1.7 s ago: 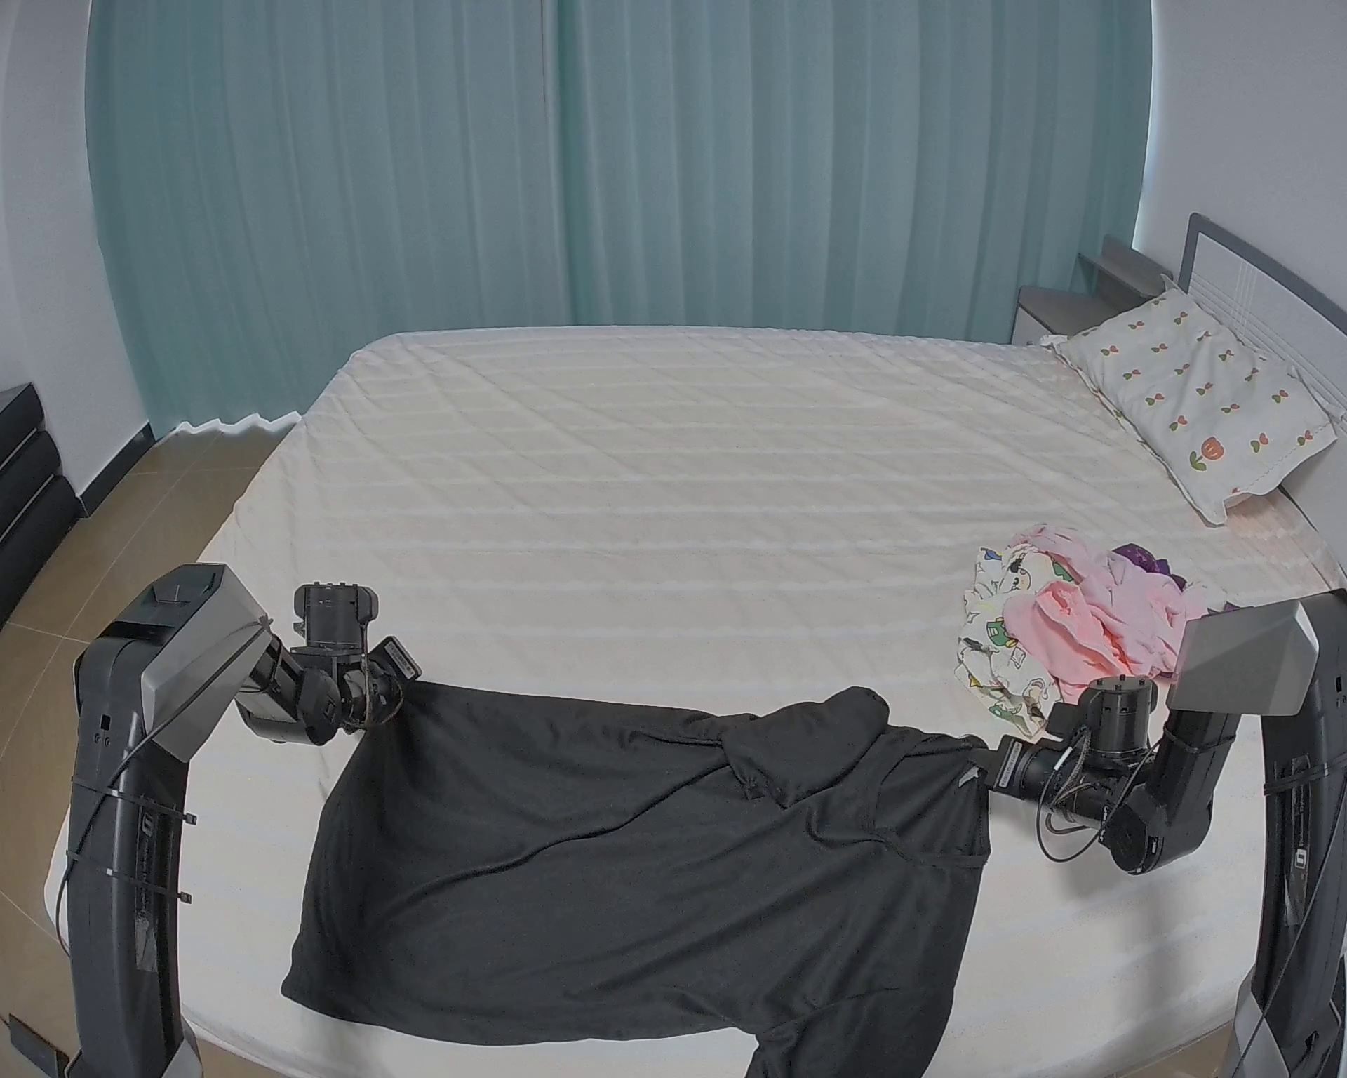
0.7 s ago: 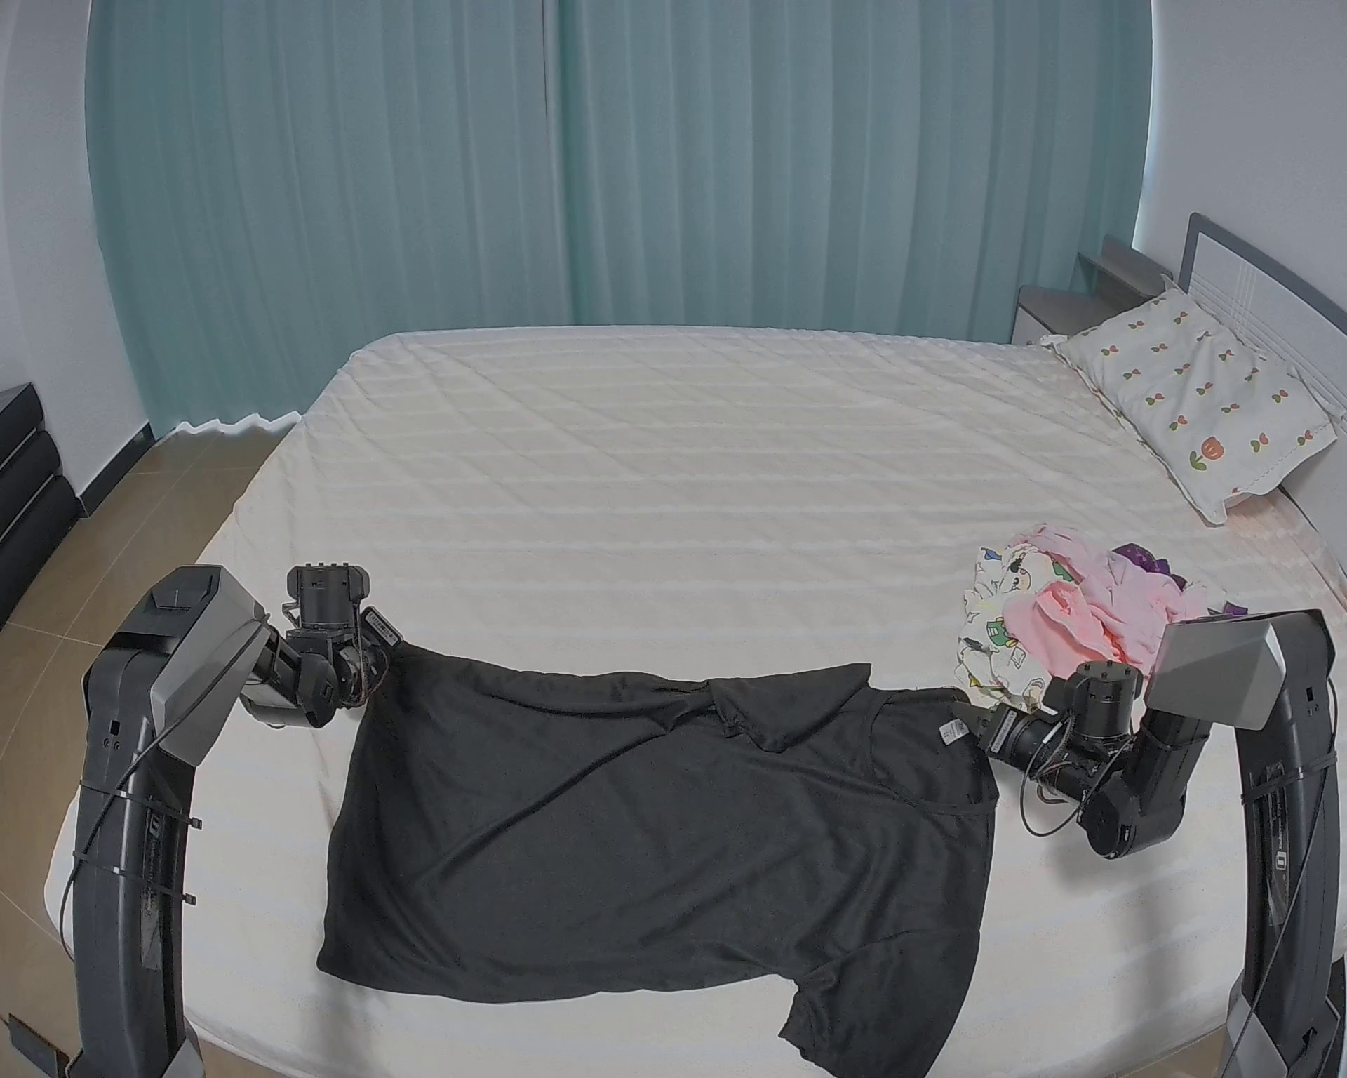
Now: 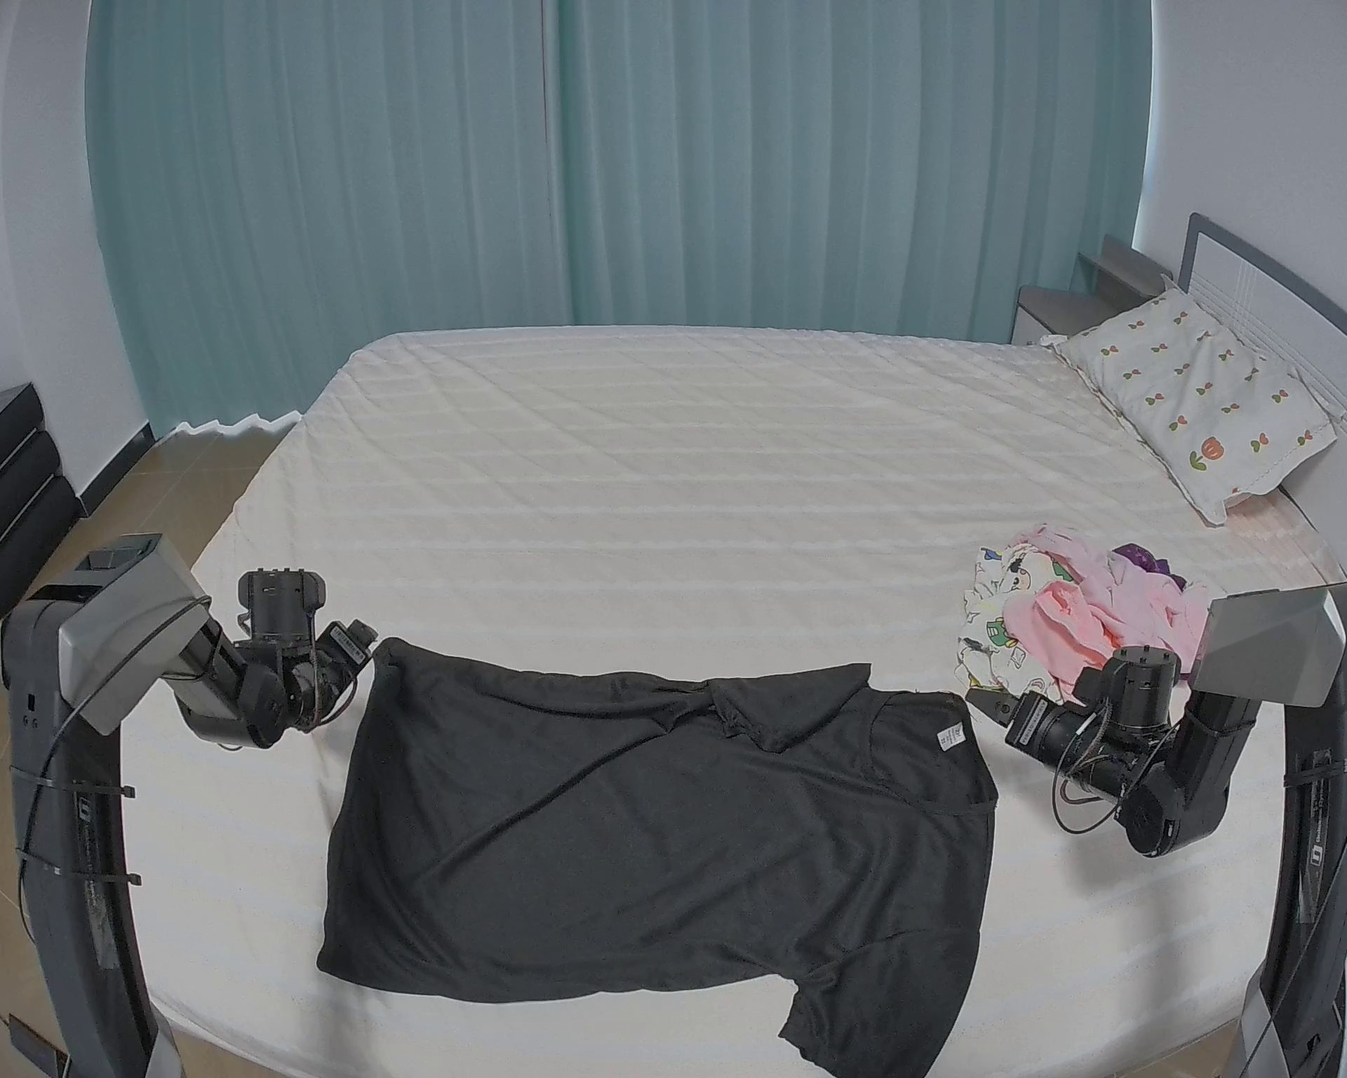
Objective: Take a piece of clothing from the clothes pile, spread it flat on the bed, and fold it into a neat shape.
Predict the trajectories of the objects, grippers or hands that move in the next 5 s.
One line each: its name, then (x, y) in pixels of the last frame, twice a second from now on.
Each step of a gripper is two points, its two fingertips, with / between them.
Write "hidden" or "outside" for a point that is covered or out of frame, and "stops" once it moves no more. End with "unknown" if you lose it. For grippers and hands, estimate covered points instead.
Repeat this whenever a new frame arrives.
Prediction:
black T-shirt: (671, 840) (671, 812) (671, 797) (671, 794) (665, 797) (662, 798) (661, 798) (661, 798) (662, 804) (667, 825) (667, 853)
robot's left gripper: (321, 698)/(372, 638) (315, 814)/(365, 749) (324, 916)/(393, 877) (349, 917)/(374, 905) (323, 938)/(327, 937) (303, 942)/(308, 942) (307, 943)/(311, 942) (316, 936)/(321, 935) (320, 936)/(324, 935) (317, 959)/(322, 958) (306, 1006)/(311, 1006)
robot's right gripper: (972, 692)/(1026, 724) (970, 714)/(1024, 746) (950, 747)/(1006, 776) (940, 759)/(997, 786) (935, 819)/(996, 831) (909, 893)/(975, 887) (881, 956)/(954, 939) (861, 989)/(943, 962) (911, 984)/(916, 983) (974, 1020)/(978, 1016) (994, 1027)/(999, 1023)

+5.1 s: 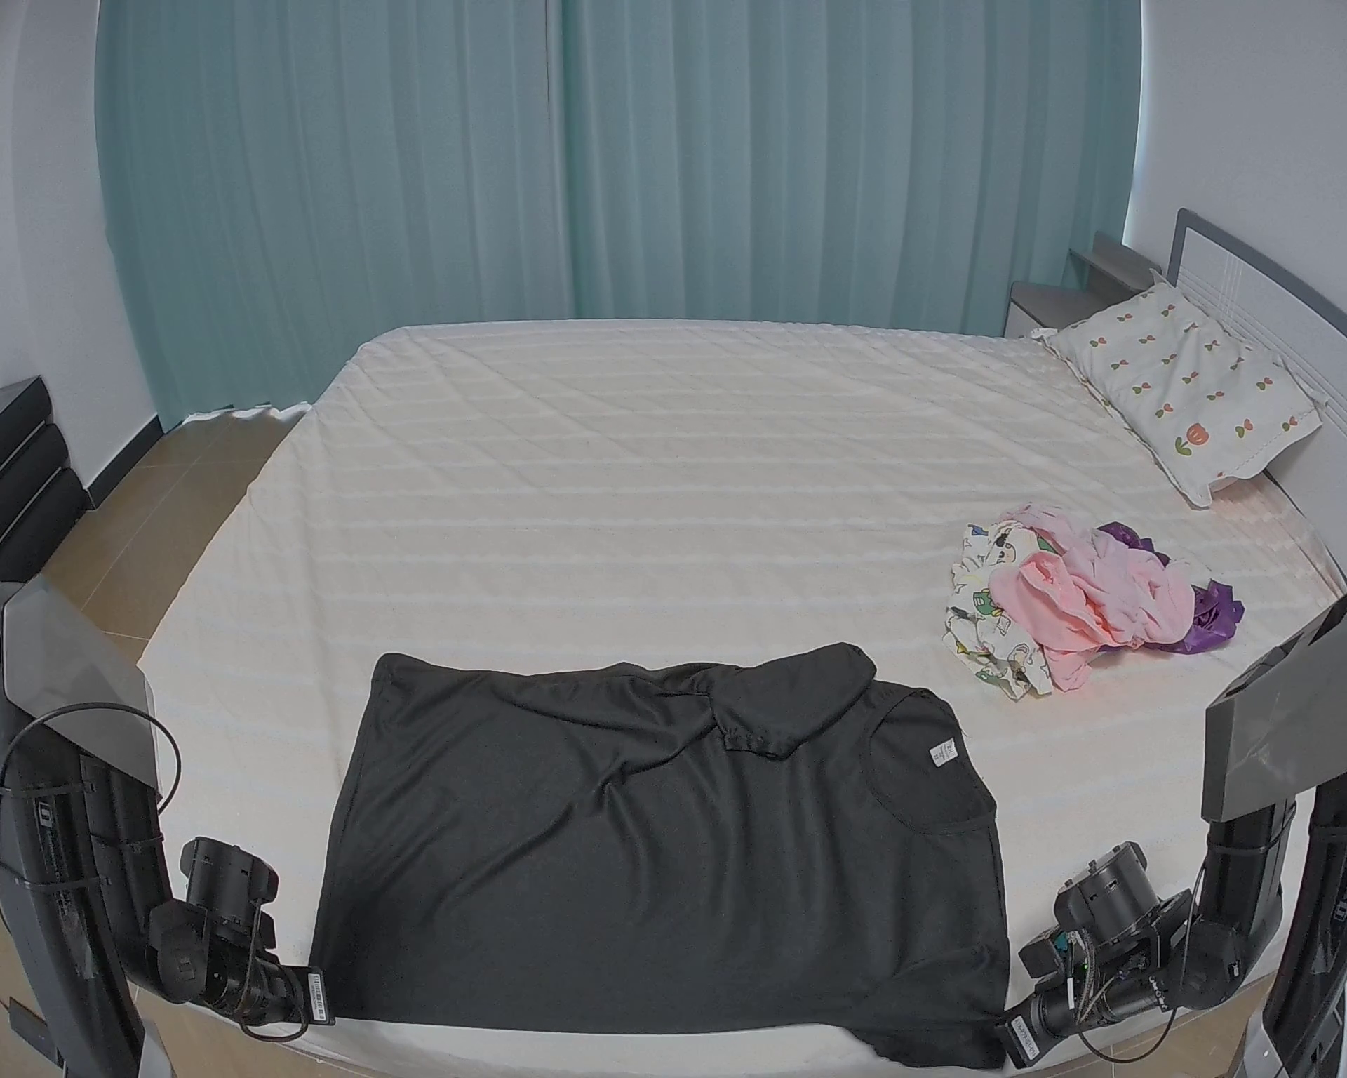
robot's left gripper: (306, 1004)/(311, 1005) (259, 983)/(347, 986) (280, 925)/(354, 896) (314, 889)/(376, 841) (327, 891)/(386, 841) (323, 883)/(383, 833) (325, 887)/(385, 840) (327, 894)/(386, 848) (327, 894)/(387, 847) (327, 894)/(387, 847) (323, 862)/(378, 810)
robot's right gripper: (994, 1028)/(1001, 1023) (964, 1027)/(1040, 974) (920, 858)/(1002, 856) (781, 706)/(860, 750) (714, 711)/(792, 755) (713, 721)/(791, 764) (709, 717)/(786, 759) (722, 619)/(794, 669) (751, 542)/(816, 590) (771, 483)/(834, 530) (813, 586)/(879, 627)

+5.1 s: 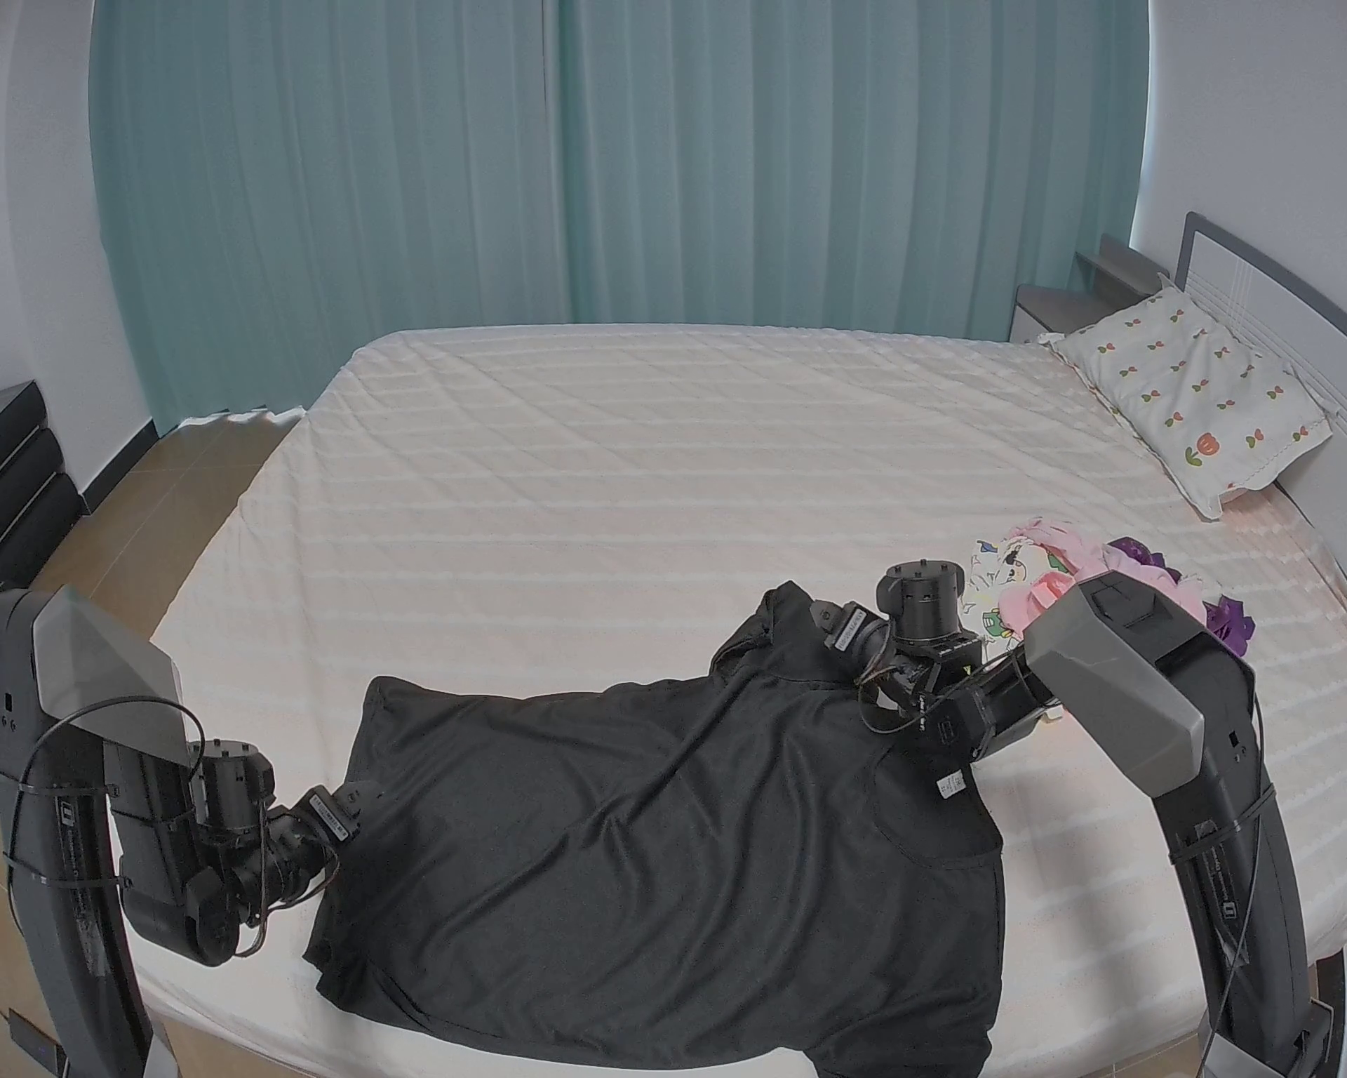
robot's left gripper: (322, 843)/(377, 790) (327, 722)/(383, 665) (349, 698)/(407, 649) (376, 677)/(379, 674) (364, 680)/(367, 678) (349, 667)/(352, 664) (331, 643)/(334, 641) (353, 660)/(374, 642) (379, 695)/(440, 649) (418, 679)/(423, 675) (373, 649)/(376, 646)
robot's right gripper: (823, 603)/(890, 643) (837, 610)/(905, 649) (841, 628)/(910, 662) (835, 641)/(905, 668) (817, 644)/(885, 666) (863, 630)/(866, 632) (895, 595)/(899, 597) (888, 622)/(892, 625) (858, 618)/(919, 650) stops

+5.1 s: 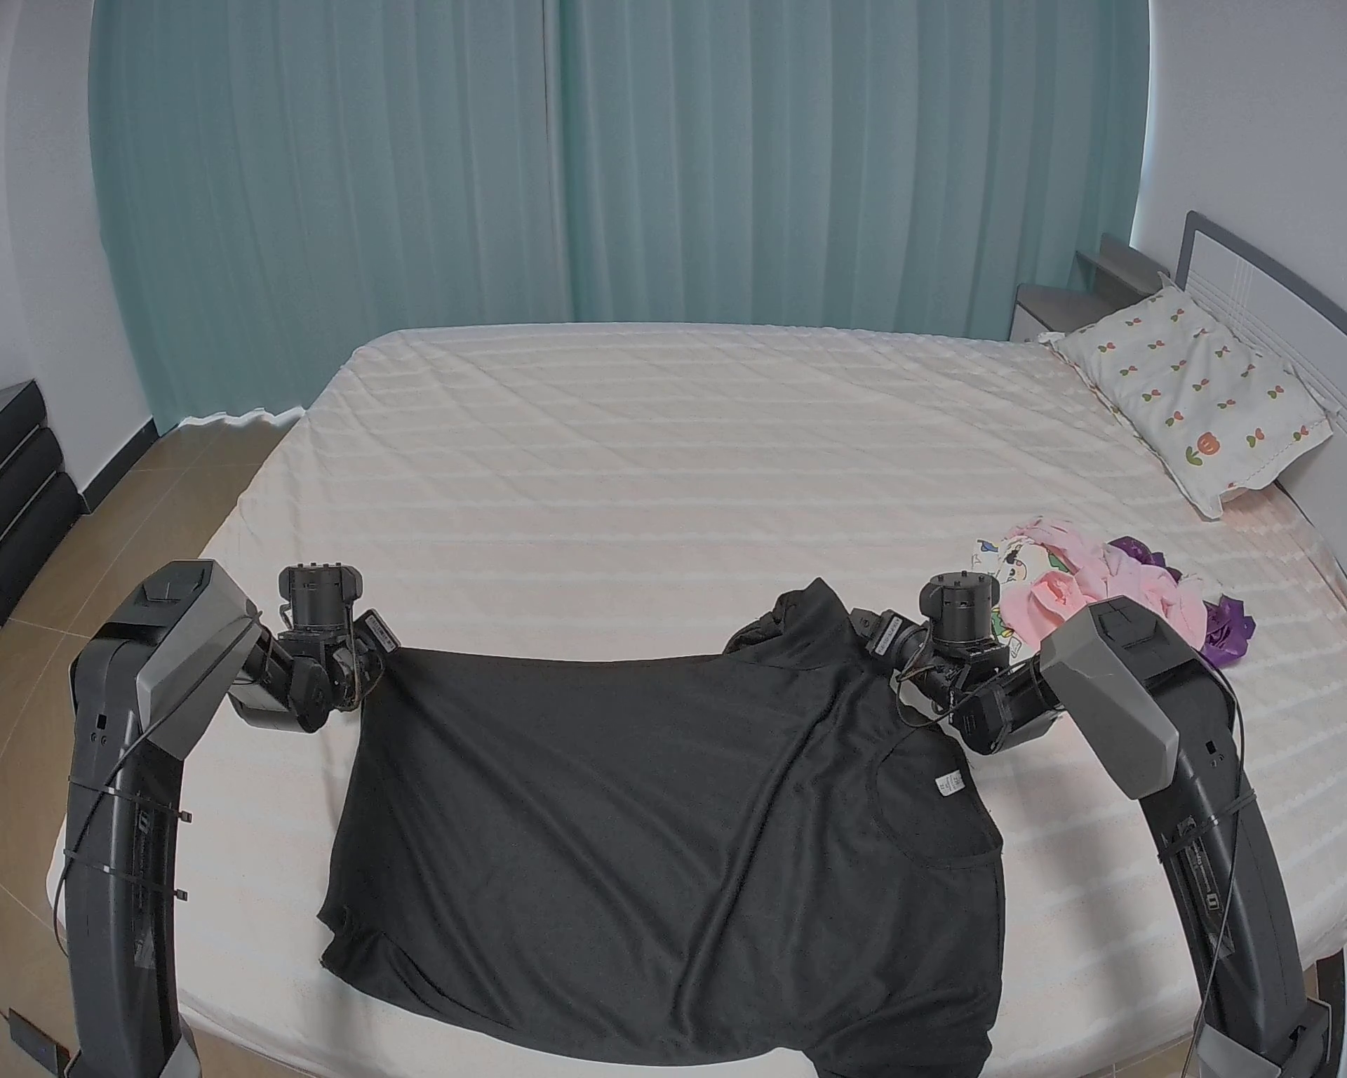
black T-shirt: (676, 844) (663, 840) (663, 842) (663, 842) (667, 811) (669, 788) (669, 774) stops
robot's left gripper: (368, 648)/(371, 645) (343, 642)/(347, 639) (333, 655)/(356, 635) (302, 692)/(359, 642) (293, 783)/(353, 725) (333, 880)/(396, 825) (321, 897)/(389, 850) (285, 939)/(363, 908) (260, 945)/(339, 919) (262, 950)/(343, 923) (281, 920)/(353, 882)
robot's right gripper: (859, 613)/(920, 646) (859, 616)/(920, 650) (860, 651)/(921, 681) (893, 667)/(954, 699) (927, 705)/(988, 747) (953, 754)/(1010, 805) (946, 771)/(1001, 823) stops

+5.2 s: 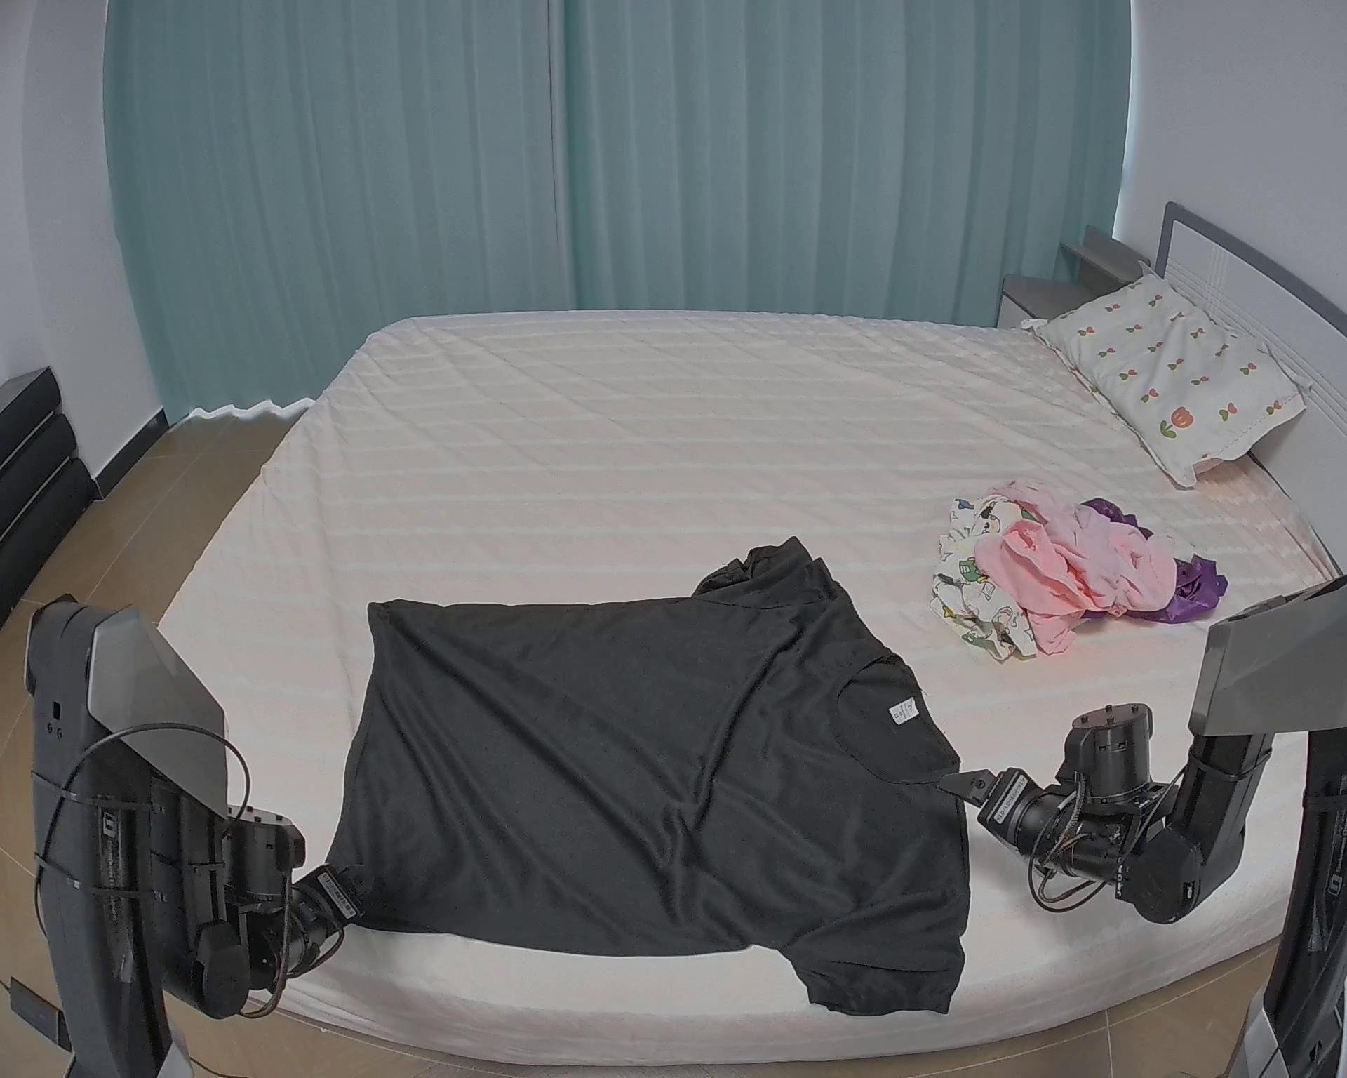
black T-shirt: (667, 769) (667, 769) (667, 769) (666, 768) (665, 767) (663, 762) (661, 756) (664, 748) stops
robot's left gripper: (298, 918)/(366, 875) (332, 916)/(389, 871) (339, 891)/(342, 888) (347, 881)/(350, 878) (344, 879)/(347, 875) (325, 893)/(333, 886) (306, 917)/(369, 866) (336, 885)/(341, 881) (316, 847)/(320, 843) (327, 876)/(331, 873) (330, 883)/(333, 879)
robot's right gripper: (946, 781)/(1002, 832) (945, 779)/(1001, 830) (925, 823)/(985, 865) (894, 821)/(958, 861) (943, 797)/(946, 799) (933, 750)/(936, 752) (930, 753)/(933, 756) (932, 755)/(935, 757) (939, 728)/(942, 731) (933, 727)/(947, 738) (921, 803)/(982, 836)

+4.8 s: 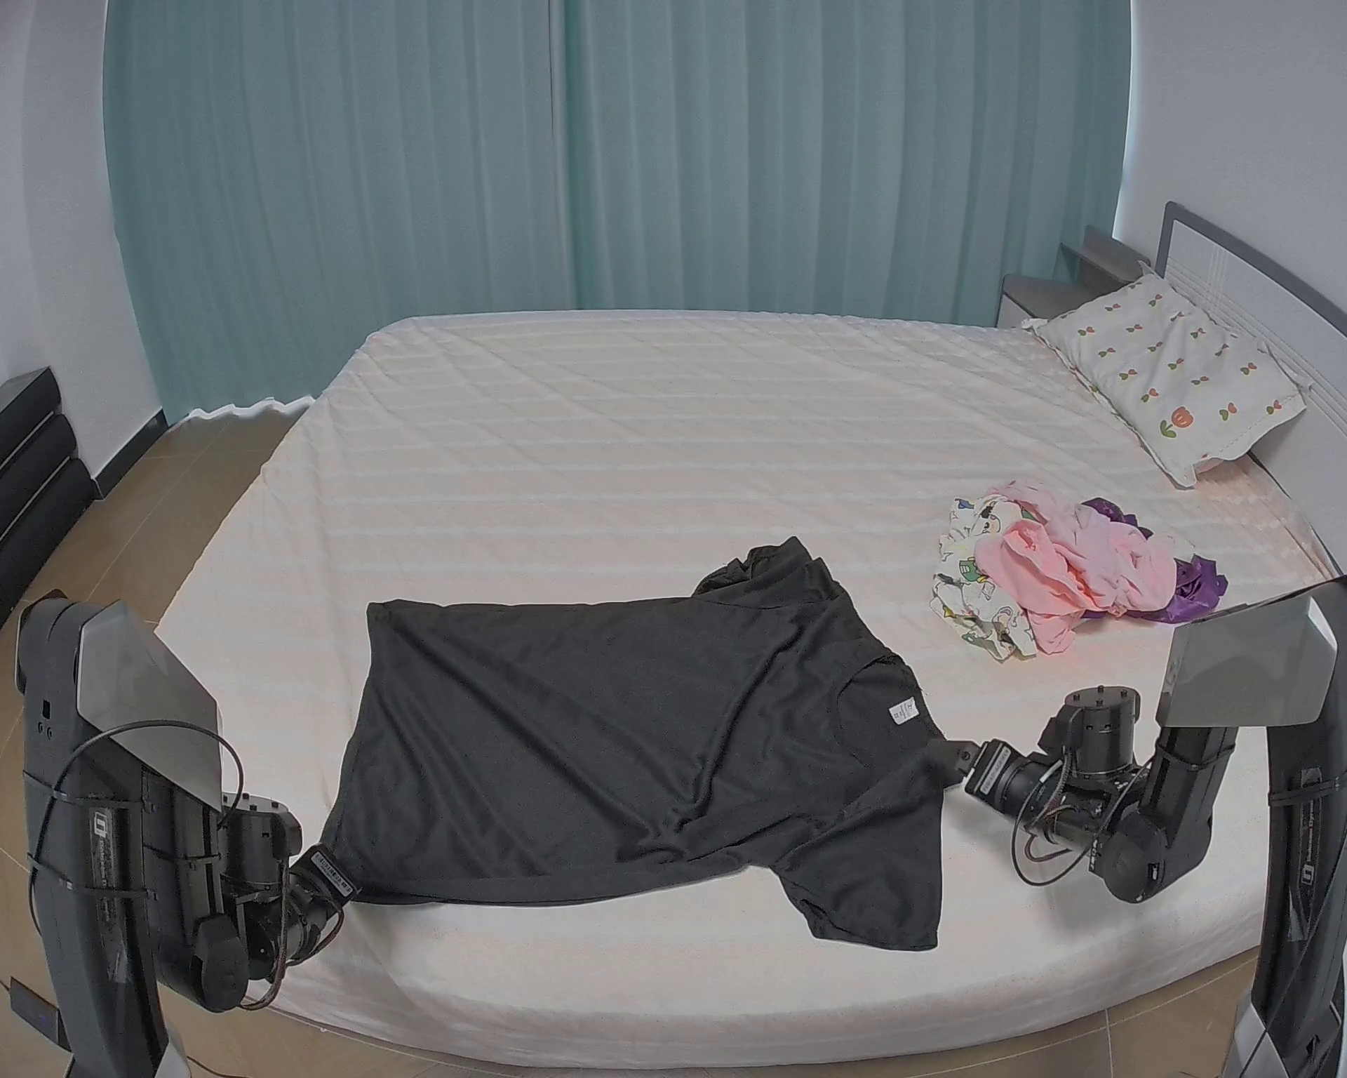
black T-shirt: (661, 741) (661, 741) (661, 741) (661, 741) (662, 752) (663, 762) (659, 777) (656, 789) (656, 792) (659, 773) (659, 754)
robot's left gripper: (331, 882)/(335, 879) (329, 884)/(332, 881) (330, 885)/(333, 882) (329, 885)/(332, 882) (322, 887)/(326, 883) (295, 880)/(299, 877) (292, 923)/(297, 921) (288, 954)/(293, 952) (292, 966)/(297, 964) (287, 886)/(291, 883) (278, 840)/(283, 837)
robot's right gripper: (933, 744)/(990, 785) (889, 878)/(961, 893) (868, 914)/(948, 920) (903, 914)/(912, 914) (943, 934)/(947, 933) (965, 943)/(970, 942) (976, 958)/(981, 956) (984, 966)/(989, 964) (990, 958)/(995, 956) (988, 881)/(992, 880) (960, 779)/(964, 779)

